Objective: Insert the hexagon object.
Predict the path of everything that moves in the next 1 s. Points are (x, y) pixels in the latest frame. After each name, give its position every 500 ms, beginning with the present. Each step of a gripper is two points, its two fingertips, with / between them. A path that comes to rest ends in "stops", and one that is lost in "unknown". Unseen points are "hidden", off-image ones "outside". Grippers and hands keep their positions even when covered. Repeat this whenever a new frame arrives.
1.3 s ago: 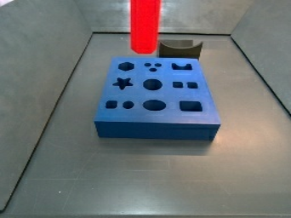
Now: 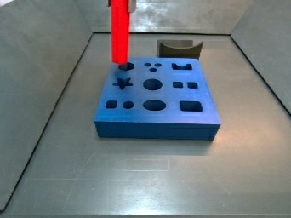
red hexagonal peg: (120, 26) (126, 30) (127, 35)
robot gripper: (110, 6)/(132, 12) (116, 10)/(137, 16) (117, 18)/(137, 24)

